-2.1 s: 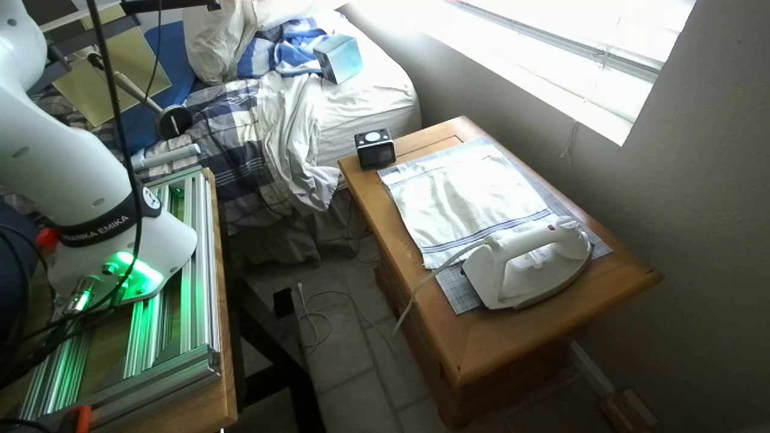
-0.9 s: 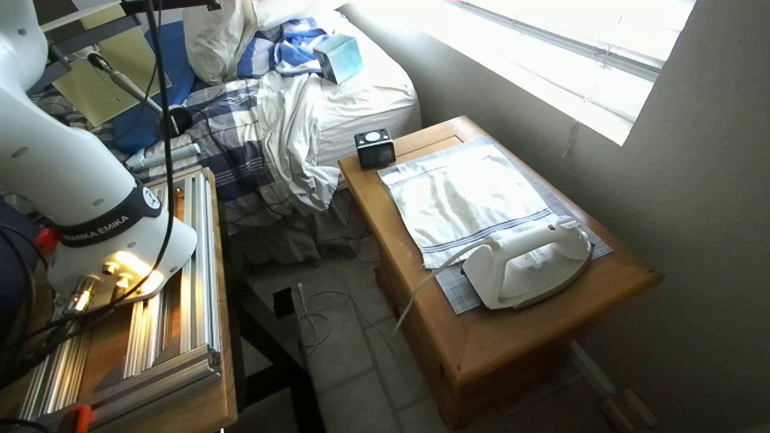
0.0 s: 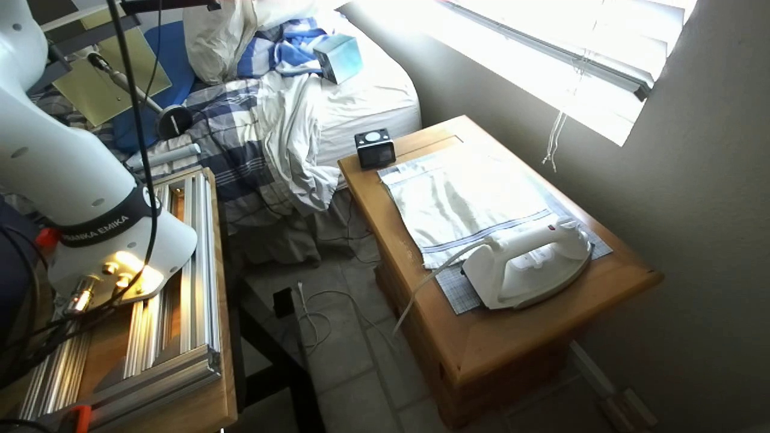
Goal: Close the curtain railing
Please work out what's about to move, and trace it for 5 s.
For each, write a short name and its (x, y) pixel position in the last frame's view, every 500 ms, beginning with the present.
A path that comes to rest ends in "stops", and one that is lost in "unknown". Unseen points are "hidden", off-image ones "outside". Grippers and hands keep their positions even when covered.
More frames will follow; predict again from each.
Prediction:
white blind pull cord: (574, 89) (583, 88) (597, 83) stops

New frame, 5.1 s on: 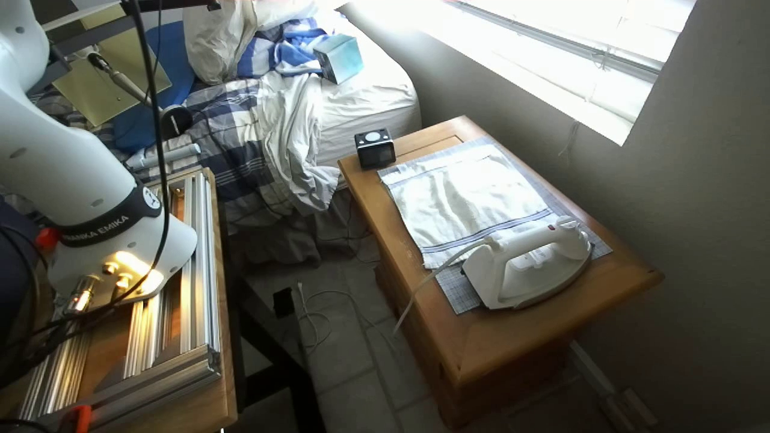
white blind pull cord: (593, 82) (599, 84) (591, 84) (583, 84) (575, 84) (562, 92) (568, 97) (577, 102) (562, 94) (590, 102) (581, 97)

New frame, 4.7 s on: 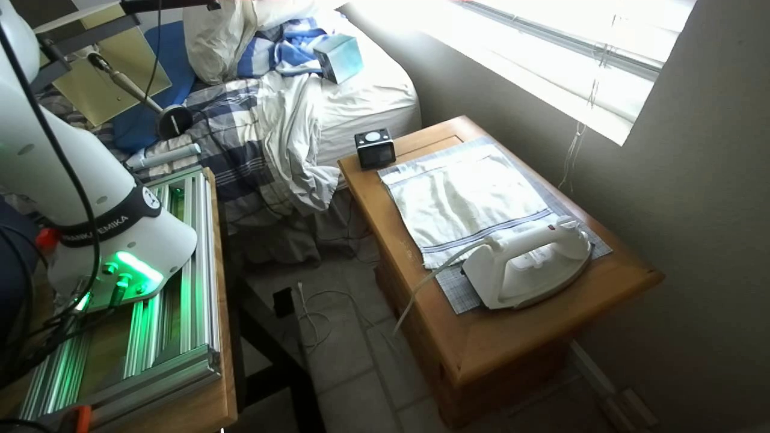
white blind pull cord: (590, 102) (572, 93) (545, 83) (488, 59) (471, 50) (476, 44) (456, 41) (444, 39) (487, 54) (522, 67) (529, 65)

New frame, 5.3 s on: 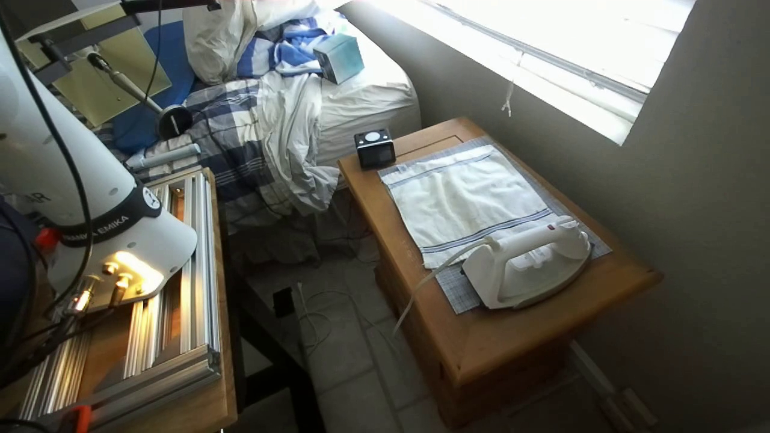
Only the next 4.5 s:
white window blinds: (585, 34) (575, 41) stops
white blind pull cord: (521, 58) (578, 62) (579, 61) (590, 64) (610, 69) (576, 57) (598, 57) (621, 61) (606, 58) (602, 58)

